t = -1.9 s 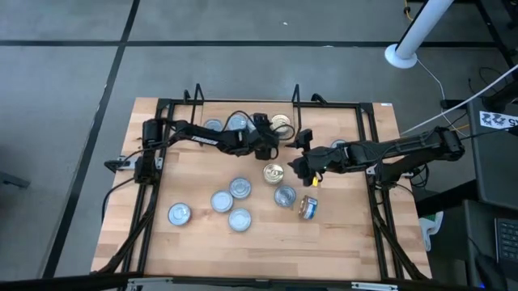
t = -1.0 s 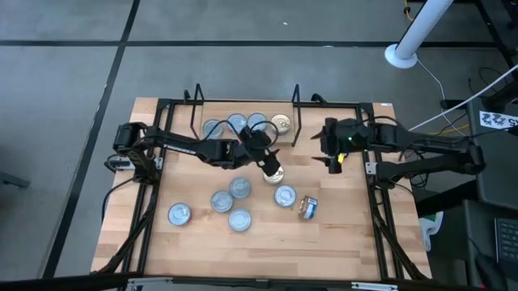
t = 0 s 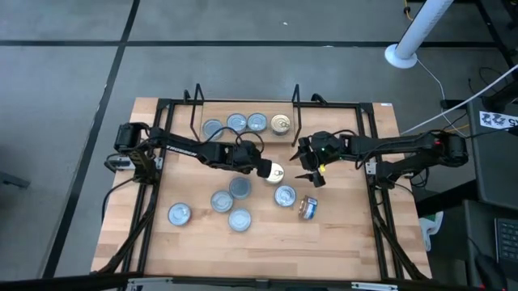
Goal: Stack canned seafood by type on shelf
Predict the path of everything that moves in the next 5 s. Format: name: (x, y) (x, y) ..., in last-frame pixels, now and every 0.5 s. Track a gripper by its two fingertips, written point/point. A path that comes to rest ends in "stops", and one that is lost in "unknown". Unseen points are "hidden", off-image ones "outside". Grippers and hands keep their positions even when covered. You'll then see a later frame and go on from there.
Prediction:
robot's left gripper: (255, 166)/(267, 168) (260, 171)/(271, 172) (262, 173)/(269, 174) (265, 173)/(267, 173) (268, 171)/(268, 172) (268, 166)/(268, 166) stops
robot's right gripper: (295, 177)/(289, 161) (293, 176)/(288, 160) (293, 176)/(288, 160) (293, 177)/(288, 160) (294, 178)/(287, 162) (294, 180)/(286, 166) (294, 184)/(285, 172) (291, 179)/(282, 168) (288, 181)/(280, 170) (288, 181)/(280, 170) (285, 177)/(277, 167)

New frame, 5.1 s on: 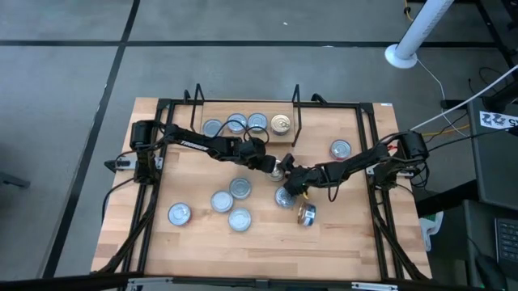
gold-lidded can: (274, 171) (274, 169) (275, 167) (275, 166) (275, 162) (273, 151) (271, 136) (272, 128) stops
robot's left gripper: (265, 168)/(265, 168) (265, 167)/(265, 167) (265, 164)/(269, 165) (266, 161)/(268, 163) (266, 163)/(269, 166) (271, 158)/(271, 160) (272, 148)/(272, 148) (269, 137)/(270, 137) (269, 135)/(269, 135) (273, 153)/(273, 153) (273, 147)/(273, 147)
robot's right gripper: (284, 175)/(277, 165) (283, 171)/(279, 165) (283, 169)/(280, 162) (284, 167)/(281, 160) (284, 165)/(281, 158) (282, 155)/(281, 147) (279, 139)/(280, 131) (279, 134)/(280, 126) stops

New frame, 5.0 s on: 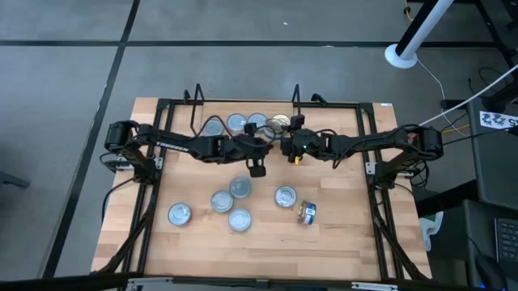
robot's left gripper: (273, 147)/(273, 147) (274, 141)/(275, 146) (273, 132)/(273, 146) (272, 130)/(270, 143) (271, 130)/(268, 143) (268, 126)/(265, 139) (267, 129)/(265, 139) (267, 129)/(266, 139) (264, 122)/(263, 131) (270, 122)/(269, 131) (273, 120)/(272, 129)
robot's right gripper: (281, 136)/(282, 127) (281, 136)/(282, 127) (281, 136)/(282, 127) (281, 137)/(281, 128) (280, 138)/(280, 129) (277, 139)/(278, 129) (277, 140)/(277, 130) (276, 141)/(277, 128) (277, 141)/(279, 125) (280, 154)/(283, 136) (288, 158)/(291, 140)

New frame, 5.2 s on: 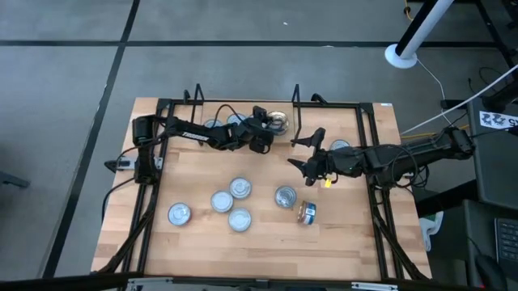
gold can with orange and blue label: (307, 213) (307, 213) (307, 213) (307, 213) (307, 213) (307, 213) (307, 213) (307, 213) (307, 213) (305, 209) (296, 190)
robot's left gripper: (273, 119)/(272, 128) (272, 116)/(272, 128) (274, 117)/(274, 130) (274, 119)/(275, 132) (275, 130)/(276, 143) (280, 150)/(281, 164) (277, 167)/(279, 181) stops
robot's right gripper: (288, 159)/(291, 141) (288, 161)/(290, 143) (289, 162)/(290, 143) (289, 162)/(291, 144) (294, 173)/(292, 155) (311, 197)/(302, 180) (320, 213)/(306, 198) (317, 217)/(302, 207) (315, 216)/(303, 208) (312, 209)/(303, 203) (304, 191)/(297, 184)

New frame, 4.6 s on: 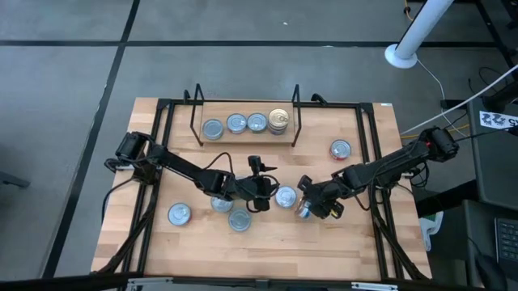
gold can with orange and blue label: (304, 208) (295, 183) (289, 146) (278, 118) stops
robot's left gripper: (277, 169)/(279, 184) (276, 167)/(279, 181) (268, 151)/(274, 164) (267, 147)/(273, 159) (261, 146)/(267, 158) stops
robot's right gripper: (311, 207)/(303, 201) (302, 186)/(295, 178) (296, 150)/(295, 141) (284, 123)/(287, 114) (280, 120)/(281, 112) (279, 119)/(280, 110) (279, 120)/(280, 111) (278, 123)/(278, 113) (279, 122)/(280, 111) (282, 124)/(281, 113) (285, 120)/(284, 108)

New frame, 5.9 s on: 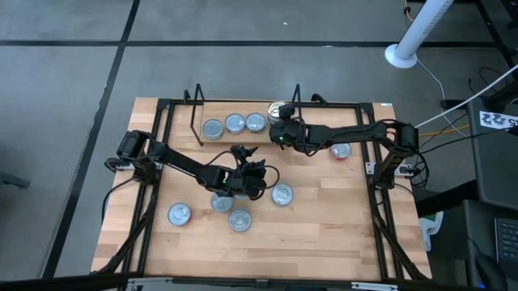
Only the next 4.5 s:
robot's left gripper: (258, 148)/(265, 159) (258, 148)/(265, 159) (258, 148)/(265, 160) (258, 153)/(265, 165) (255, 161)/(262, 176) (255, 191)/(258, 208) (262, 190)/(264, 206) (277, 191)/(277, 207) (281, 197)/(277, 210) (279, 197)/(277, 206)
robot's right gripper: (284, 120)/(282, 110) (281, 123)/(279, 110) (282, 124)/(280, 111) (283, 128)/(280, 116) (283, 141)/(281, 127) (279, 176)/(276, 161) (300, 189)/(295, 175) (314, 196)/(307, 183) (304, 200)/(297, 188) (301, 201)/(295, 188)

